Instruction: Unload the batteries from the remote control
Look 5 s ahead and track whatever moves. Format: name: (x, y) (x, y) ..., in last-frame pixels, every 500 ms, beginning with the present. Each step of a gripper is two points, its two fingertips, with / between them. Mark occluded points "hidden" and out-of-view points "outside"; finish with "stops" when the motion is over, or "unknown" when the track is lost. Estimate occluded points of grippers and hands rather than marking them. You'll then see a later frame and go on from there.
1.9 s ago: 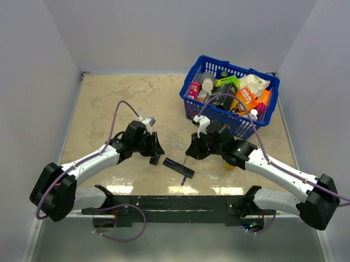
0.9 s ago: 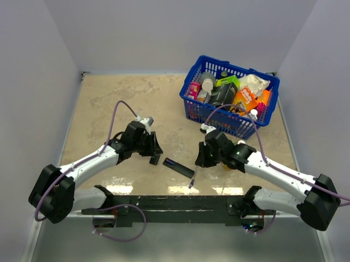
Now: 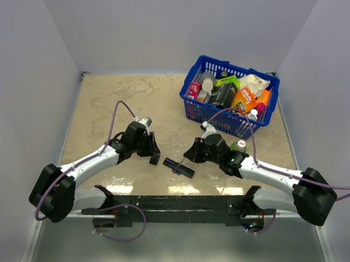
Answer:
thin clear-handled screwdriver: (183, 159) (180, 157) (176, 147) stops
robot's left gripper: (154, 152)/(160, 152) (155, 152)/(160, 152) (159, 158)/(163, 157) (162, 160)/(165, 160) (164, 161)/(166, 161) (164, 163)/(166, 163) stops
robot's right gripper: (185, 154)/(186, 154) (184, 151)/(184, 151) (179, 141)/(180, 141) (178, 142)/(179, 141) (176, 142)/(177, 142) stops

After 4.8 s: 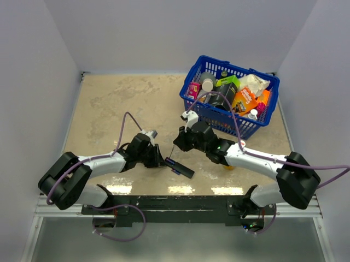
robot's right gripper: (175, 141)/(176, 141) (176, 142)/(177, 142) (178, 143)/(178, 143) (179, 142)/(180, 141) (177, 142)/(178, 142) (177, 144)/(178, 143) (177, 144)/(177, 144) (175, 144)/(176, 143) (173, 148)/(174, 148) (173, 149)/(174, 149) (177, 143)/(178, 142)

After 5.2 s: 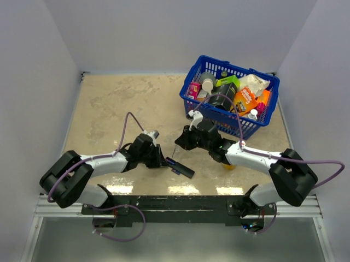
purple battery: (176, 171) (176, 171) (176, 171) (176, 171) (176, 171) (176, 172) (175, 172) (174, 174) (172, 177) (169, 183) (164, 190)
purple battery: (171, 161) (171, 160) (172, 160) (171, 160) (171, 161) (170, 162) (170, 162) (170, 162) (170, 163) (165, 168) (154, 179)
thin clear-handled screwdriver: (176, 146) (176, 144) (176, 144) (175, 144) (175, 144) (174, 146) (174, 146) (174, 147) (174, 148) (174, 150) (172, 153)
robot's left gripper: (166, 165)/(168, 165) (166, 164)/(168, 164) (166, 163)/(168, 163) (162, 162)/(164, 162) (162, 162)/(164, 162) (161, 163)/(163, 162) (161, 163)/(163, 162) (161, 163)/(163, 163) (161, 163)/(163, 163) (160, 163)/(162, 163) (158, 162)/(160, 161)

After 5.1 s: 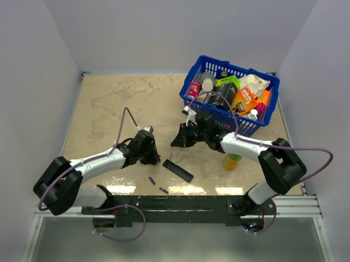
purple battery: (164, 191) (162, 194) (162, 190) (163, 171) (163, 173) (165, 178) (168, 186) (171, 194) stops
purple battery: (152, 181) (137, 191) (135, 192) (135, 192) (135, 192) (135, 192) (135, 192) (135, 192) (140, 188) (150, 183) (161, 179)
thin clear-handled screwdriver: (172, 153) (157, 177) (159, 178) (160, 175) (151, 175) (136, 181) (132, 180) (132, 179) (136, 174) (148, 167) (162, 169)
robot's left gripper: (157, 160)/(160, 160) (125, 145)/(134, 141) (116, 157)/(126, 149) (114, 160)/(123, 151) (107, 151)/(117, 142) (105, 152)/(115, 143) (107, 153)/(117, 144) (107, 153)/(117, 144) (107, 153)/(117, 144) (109, 155)/(119, 146) (117, 151)/(128, 144)
robot's right gripper: (172, 145)/(173, 144) (155, 170)/(156, 169) (158, 172)/(159, 171) (159, 166)/(160, 165) (149, 164)/(150, 163) (132, 177)/(133, 177) (130, 174)/(131, 173) (131, 170)/(132, 170) (134, 167)/(135, 166) (146, 157)/(147, 156) (161, 165)/(162, 164)

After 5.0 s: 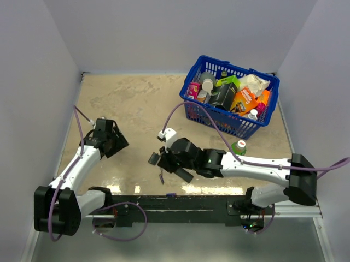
purple battery: (171, 194) (171, 194) (166, 178) (163, 169) (163, 171) (162, 176) (162, 183) (161, 193) (161, 194) (161, 194) (162, 189)
purple battery: (161, 179) hidden (171, 175) stops
thin clear-handled screwdriver: (161, 169) (169, 181) (170, 176) (166, 169) (177, 150) (190, 151) (188, 154) (183, 156) (169, 178) (157, 184) (159, 179)
robot's left gripper: (116, 151)/(127, 145) (121, 149)/(132, 143) (121, 149)/(132, 143) (121, 149)/(132, 142) (123, 144)/(134, 139) (119, 135)/(130, 132) (117, 137)/(129, 133) (122, 142)/(132, 138) (131, 149)/(140, 144) stops
robot's right gripper: (160, 163)/(160, 162) (167, 174)/(168, 173) (167, 169)/(168, 168) (164, 162)/(165, 162) (173, 140)/(174, 140) (185, 141)/(186, 141) (181, 143)/(182, 142) (175, 139)/(177, 138) (160, 167)/(161, 167) (152, 174)/(153, 173) (153, 168)/(155, 167)

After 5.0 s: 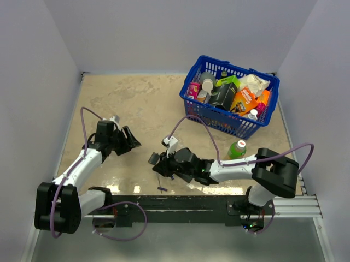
purple battery: (162, 189) (166, 176) (168, 172) stops
thin clear-handled screwdriver: (159, 179) (160, 164) (164, 162) (166, 162) (166, 157) (165, 149) (185, 146) (190, 151) stops
robot's left gripper: (131, 149)/(140, 144) (130, 149)/(139, 144) (130, 150)/(139, 145) (129, 150)/(139, 145) (129, 150)/(139, 145) (129, 150)/(138, 145) (127, 147)/(136, 142) (127, 148)/(136, 143) (126, 144)/(138, 139) (131, 127)/(145, 131) (130, 127)/(143, 137)
robot's right gripper: (153, 167)/(155, 167) (155, 154)/(156, 153) (159, 150)/(161, 149) (160, 149)/(162, 148) (160, 150)/(161, 149) (157, 149)/(159, 148) (178, 133)/(179, 132) (184, 141)/(186, 140) (178, 140)/(184, 137) (189, 131)/(207, 122) (196, 135)/(211, 130)

